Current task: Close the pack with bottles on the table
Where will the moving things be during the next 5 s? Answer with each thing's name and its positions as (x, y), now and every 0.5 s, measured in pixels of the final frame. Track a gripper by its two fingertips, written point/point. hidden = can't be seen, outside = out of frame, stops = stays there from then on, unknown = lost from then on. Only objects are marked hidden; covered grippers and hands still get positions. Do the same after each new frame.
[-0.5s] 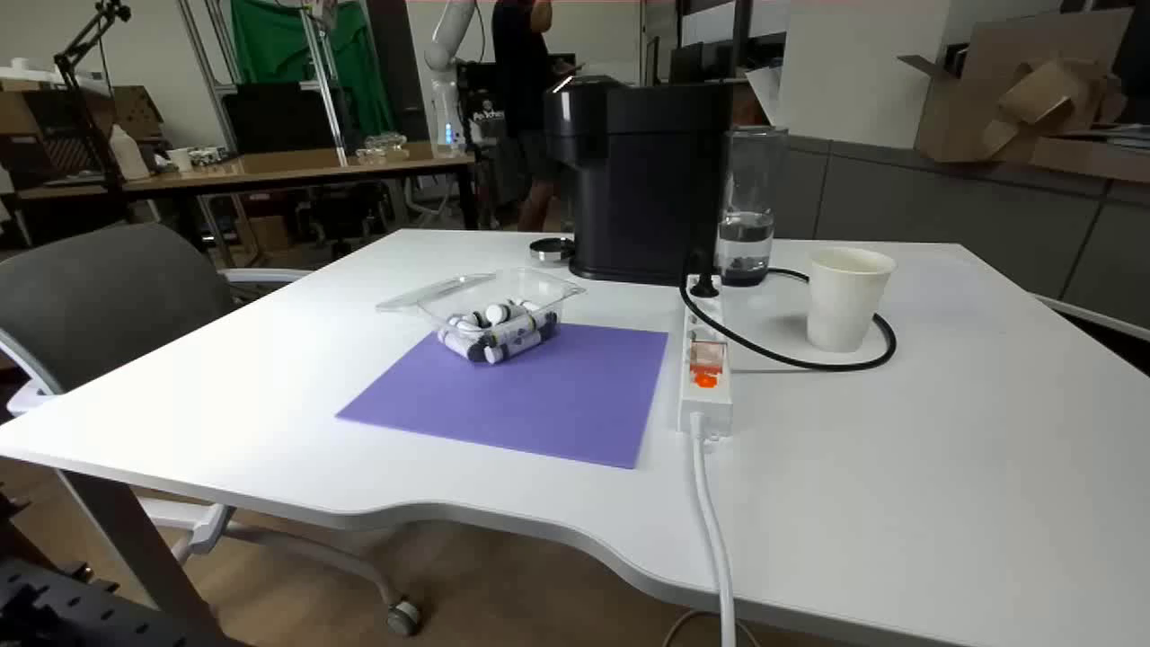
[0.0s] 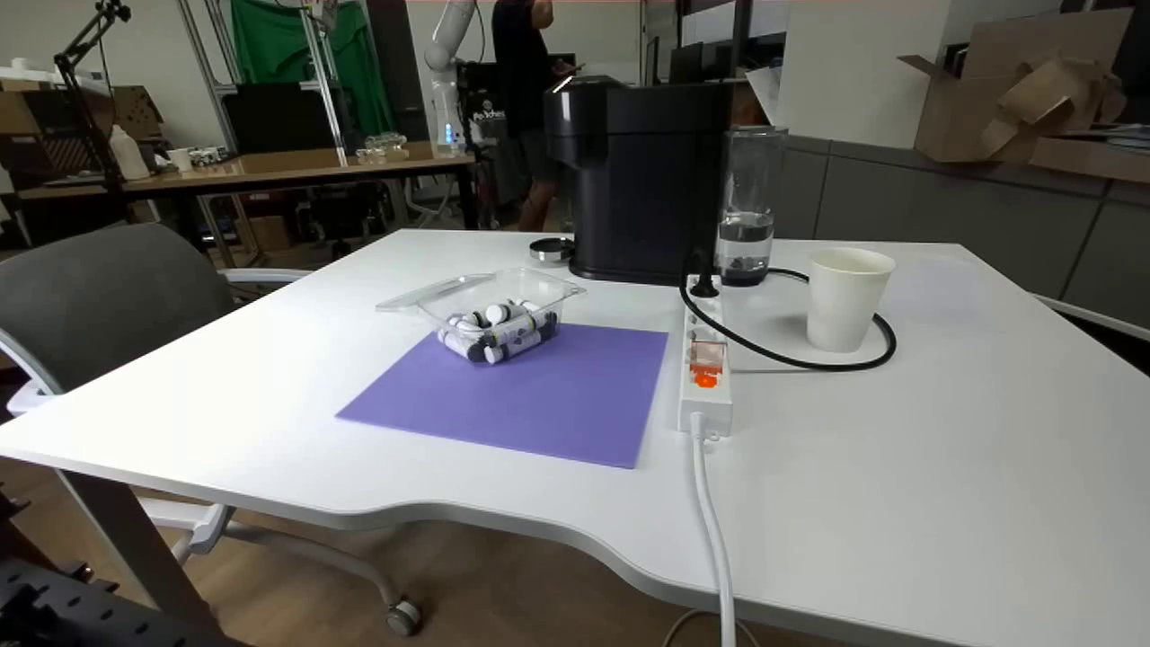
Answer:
gripper: outside outside (520, 89)/(433, 125) (460, 178)/(391, 217) (461, 188)/(396, 230) (438, 242)/(380, 288) (416, 269)/(372, 319) (419, 274)/(385, 326) (423, 279)/(396, 331) (419, 250)/(398, 303) (426, 222)/(408, 275)

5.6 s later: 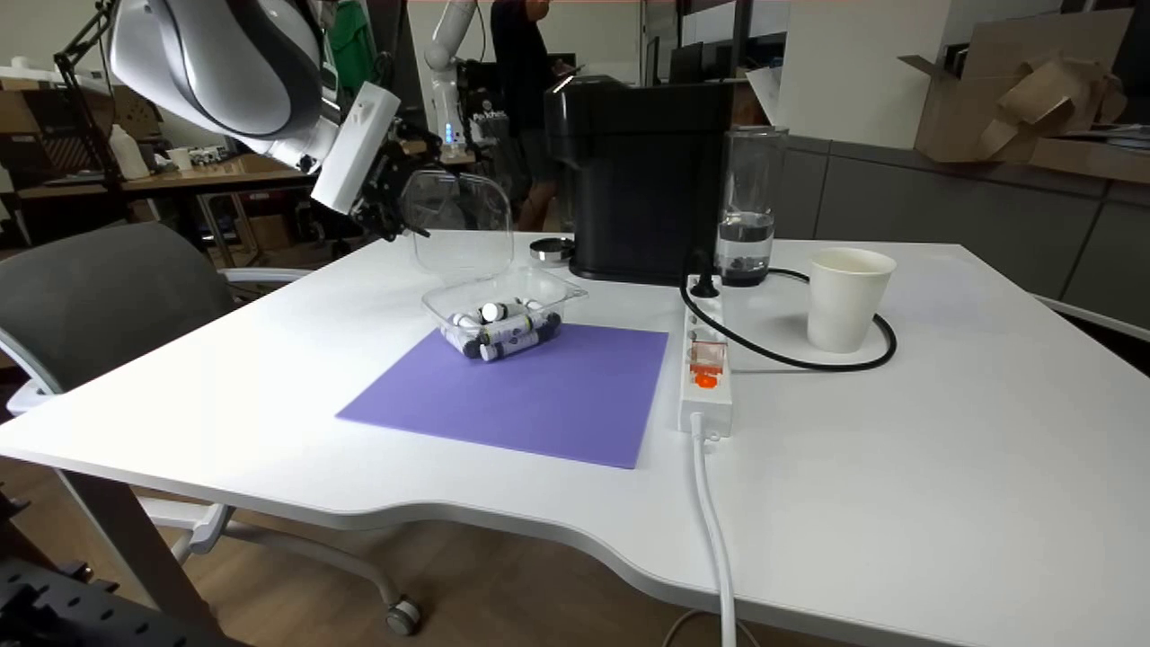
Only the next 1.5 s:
clear plastic pack with small bottles: (487, 275) (492, 273) (498, 293) (501, 308)
gripper: (453, 179)/(426, 232) (488, 172)/(446, 219) (520, 168)/(468, 211) (532, 220)/(466, 249)

